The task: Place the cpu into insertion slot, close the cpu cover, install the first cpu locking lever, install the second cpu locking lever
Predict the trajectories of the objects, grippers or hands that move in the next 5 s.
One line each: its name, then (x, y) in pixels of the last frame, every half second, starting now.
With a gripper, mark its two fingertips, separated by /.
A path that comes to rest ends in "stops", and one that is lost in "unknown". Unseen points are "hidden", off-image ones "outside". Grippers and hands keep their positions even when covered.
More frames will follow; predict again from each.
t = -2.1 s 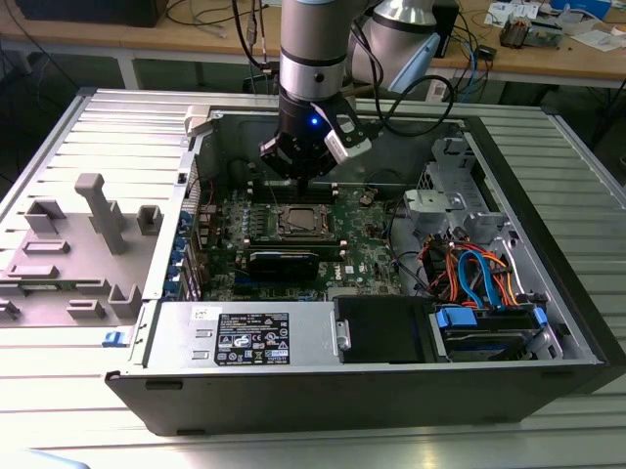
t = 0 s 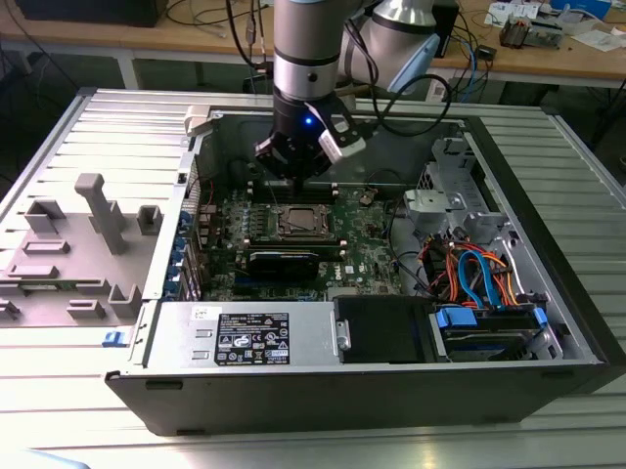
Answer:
gripper: (297, 195)/(297, 195) (296, 195)/(295, 195) (295, 195)/(295, 195) (295, 195)/(294, 195) (293, 195)/(293, 195) (291, 195)/(291, 195) (288, 195)/(288, 195) (284, 195)/(284, 195) (281, 195)/(281, 195) stops

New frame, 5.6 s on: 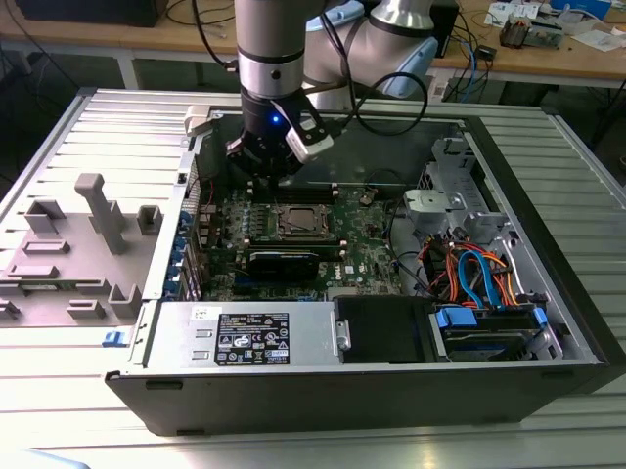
gripper: (273, 195)/(273, 195) (272, 195)/(271, 195) (270, 195)/(269, 195) (267, 194)/(266, 194) (263, 194)/(262, 194) (260, 191)/(260, 191) (260, 189)/(259, 189) (259, 184)/(259, 184) stops

